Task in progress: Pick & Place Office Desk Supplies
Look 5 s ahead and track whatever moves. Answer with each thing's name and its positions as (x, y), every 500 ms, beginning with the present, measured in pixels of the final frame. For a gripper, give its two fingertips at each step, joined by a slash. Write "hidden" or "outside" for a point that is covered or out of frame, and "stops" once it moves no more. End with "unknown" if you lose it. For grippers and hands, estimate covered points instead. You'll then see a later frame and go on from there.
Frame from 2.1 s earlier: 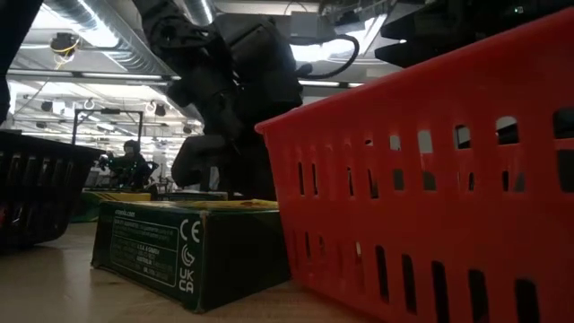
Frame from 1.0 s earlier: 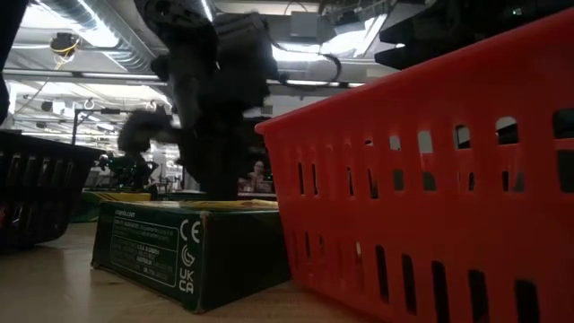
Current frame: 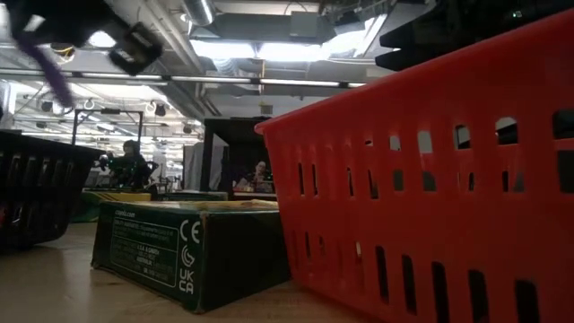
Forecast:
purple spiral coil band: (46, 71) hidden hidden hidden hidden hidden hidden (4, 122) (6, 124) hidden hidden
robot's left gripper: (32, 30)/(31, 30) outside outside outside outside outside outside outside outside outside (27, 106)/outside
robot's right gripper: (374, 42)/(370, 62) (375, 45)/(371, 65) (375, 44)/(371, 65) (375, 47)/(371, 68) (375, 46)/(371, 69) (375, 46)/(371, 69) (376, 50)/(372, 70) (378, 61)/(374, 79) (377, 64)/(374, 83) (373, 69)/(374, 87) (373, 68)/(374, 87)

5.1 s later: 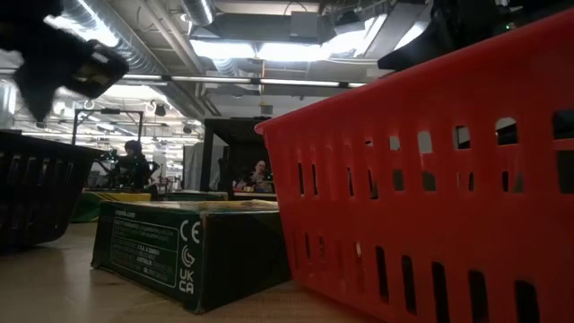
robot's left gripper: (61, 99)/(3, 75) (205, 109)/(189, 100) (275, 142)/(269, 135) (319, 145)/(314, 136) (338, 124)/(332, 108) (372, 207)/(369, 200) (402, 176)/(398, 169) (404, 181)/(400, 175) (384, 231)/(379, 229) (365, 247)/(365, 247) (342, 206)/(341, 206)
robot's right gripper: (372, 64)/(372, 82) (373, 65)/(384, 74) (406, 81)/(425, 76) (409, 121)/(426, 120) (396, 145)/(410, 143) (388, 144)/(398, 143) (383, 139)/(392, 140) (383, 139)/(392, 140) (383, 141)/(392, 142) (384, 144)/(393, 144) (386, 147)/(395, 146)

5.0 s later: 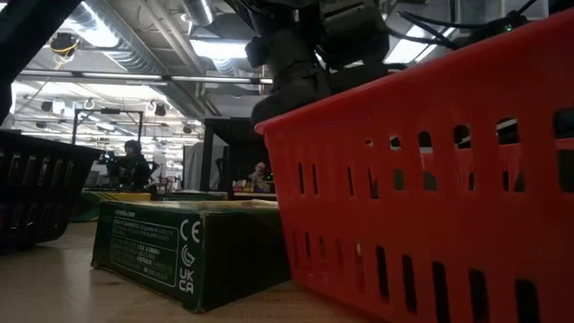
yellow spiral coil band: hidden (308, 123) (264, 117) (179, 107) (81, 88) (23, 76) (14, 91) (18, 162) (20, 205) stops
robot's left gripper: (342, 206)/(341, 206) (329, 173)/(329, 173) (284, 108)/(284, 108) (200, 108)/(200, 107) (121, 93)/(120, 92) (63, 64)/(62, 64) (56, 80)/(55, 79) (73, 88)/(36, 61) (183, 101)/(173, 89) (209, 132)/(212, 131) (202, 158)/(206, 159)
robot's right gripper: (386, 147)/(395, 146) (388, 150)/(398, 149) (389, 153)/(399, 153) (390, 155)/(402, 156) (390, 154)/(403, 158) (392, 157)/(406, 160) stops

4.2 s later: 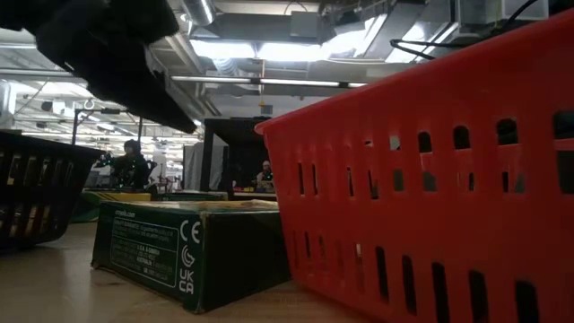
robot's left gripper: (194, 126)/(190, 118) (213, 140)/(219, 139) (202, 160)/(203, 161) (194, 197)/(194, 197) (230, 204)/(230, 204) (290, 210)/(290, 210) (248, 238)/(248, 238) (256, 222)/(255, 221) (281, 157)/(280, 151) (277, 158)/(275, 151) (274, 160)/(272, 154)
robot's right gripper: (391, 157)/(404, 161) (392, 157)/(405, 161) (392, 158)/(405, 162) (392, 157)/(405, 161) (390, 157)/(403, 161) (389, 156)/(402, 161) (390, 157)/(402, 161) (383, 156)/(392, 164) (382, 156)/(390, 165) (412, 199)/(426, 205) (420, 193)/(430, 211)

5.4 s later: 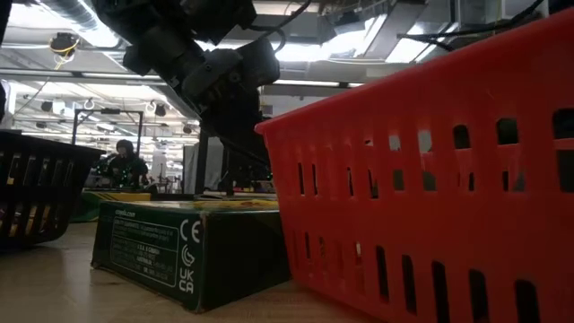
crayon box with landscape picture: hidden hidden hidden hidden hidden hidden (283, 172) (293, 162) (286, 153) (268, 160) (251, 132)
robot's left gripper: (277, 159)/(275, 154) (277, 159)/(275, 153) (273, 163)/(271, 159) (273, 164)/(272, 161) (269, 168)/(268, 165) (272, 165)/(273, 164) (279, 129)/(280, 125) (281, 115)/(282, 111) (270, 66)/(262, 45) (240, 74)/(225, 42) (232, 75)/(218, 45)
robot's right gripper: (411, 166)/(419, 191) (354, 174)/(363, 201) (326, 164)/(333, 195) (300, 171)/(309, 203) (301, 189)/(305, 203) (305, 186)/(305, 186) (307, 125)/(307, 125) (316, 116)/(316, 116) (323, 76)/(323, 76) (298, 96)/(298, 96) (285, 72)/(285, 72)

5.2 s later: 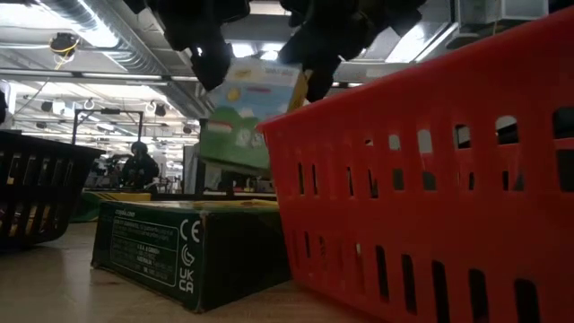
crayon box with landscape picture: (252, 118) (239, 116) (246, 124) (253, 133) (245, 130) (245, 113) (243, 112) (244, 105) (245, 104) (248, 103) (241, 112)
robot's left gripper: (229, 70)/(213, 37) (236, 68)/(221, 36) (235, 77)/(220, 49) (232, 70)/(217, 42) (227, 96)/(217, 78) (239, 79)/(226, 55) (234, 79)/(220, 53) (236, 82)/(224, 57) (236, 97)/(230, 84) (235, 92)/(233, 89) (226, 98)/(224, 94)
robot's right gripper: (279, 51)/(279, 51) (264, 51)/(264, 51) (255, 56)/(255, 56) (264, 80)/(264, 80) (266, 78)/(266, 78) (268, 71)/(268, 71) (271, 73)/(271, 73) (270, 67)/(270, 67) (263, 61)/(263, 61) (264, 58)/(264, 58) (272, 59)/(267, 75)

